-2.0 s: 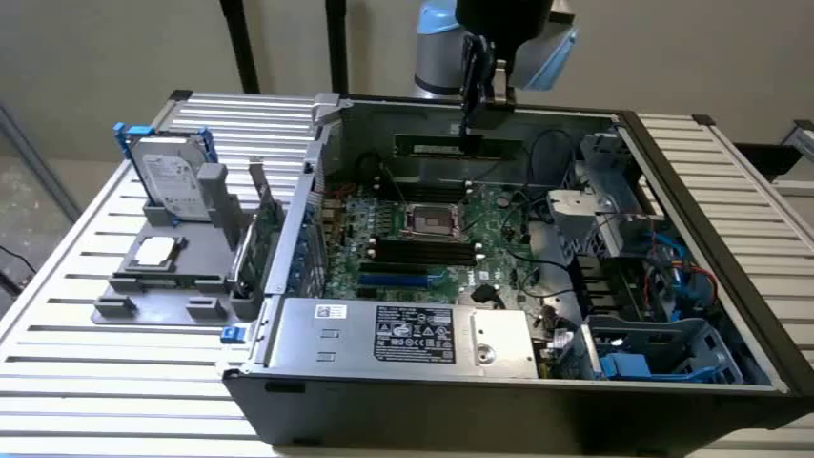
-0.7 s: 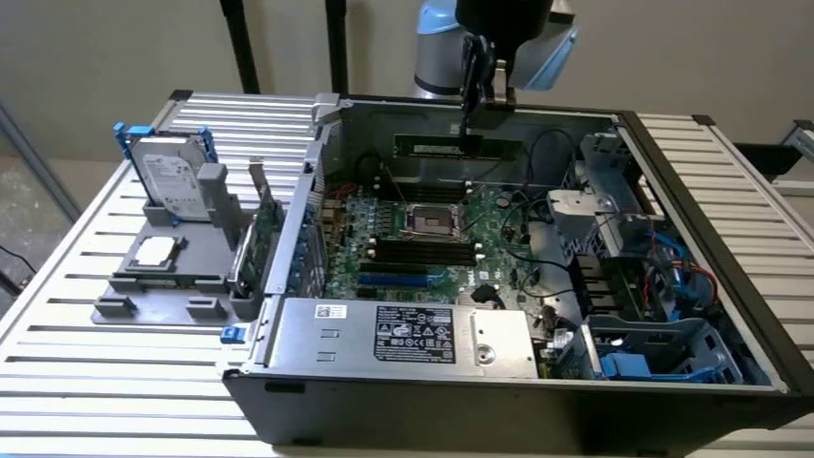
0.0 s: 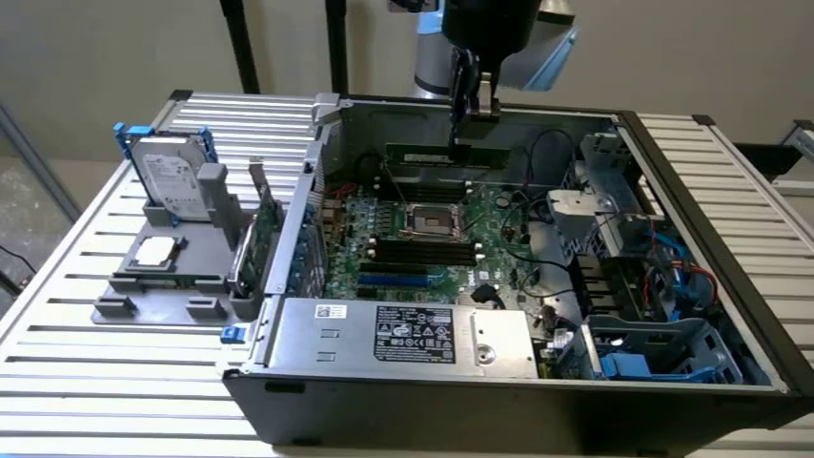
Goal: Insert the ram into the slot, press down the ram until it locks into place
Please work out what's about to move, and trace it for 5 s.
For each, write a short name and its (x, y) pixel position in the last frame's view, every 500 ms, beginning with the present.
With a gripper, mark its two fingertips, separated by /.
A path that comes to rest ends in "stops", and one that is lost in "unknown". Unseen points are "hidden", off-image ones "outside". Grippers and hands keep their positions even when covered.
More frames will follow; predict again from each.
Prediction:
green RAM stick: (448, 156) (441, 163) (436, 169) (436, 176) (435, 182) (435, 188) (436, 194) (438, 200) (439, 205) (438, 210) (437, 214)
gripper: (459, 153)/(459, 155) (448, 159)/(449, 161) (446, 166)/(447, 168) (445, 173)/(445, 175) (444, 179)/(445, 181) (444, 185)/(444, 187) (445, 191)/(445, 193) (446, 197)/(446, 199) (445, 203)/(446, 205) (447, 208)/(447, 210) (446, 214)/(446, 216)

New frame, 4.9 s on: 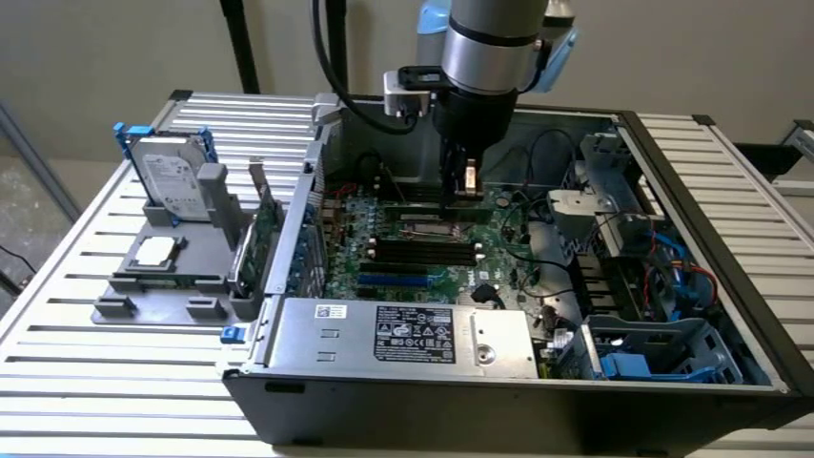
green RAM stick: (438, 214) (435, 217) (433, 221) (432, 227) (431, 232) (430, 237) (430, 240) stops
gripper: (446, 213)/(447, 215) (444, 217)/(444, 219) (441, 220)/(441, 222) (440, 225)/(441, 227) (439, 230)/(440, 233) (438, 235)/(439, 237) (438, 239)/(438, 241) stops

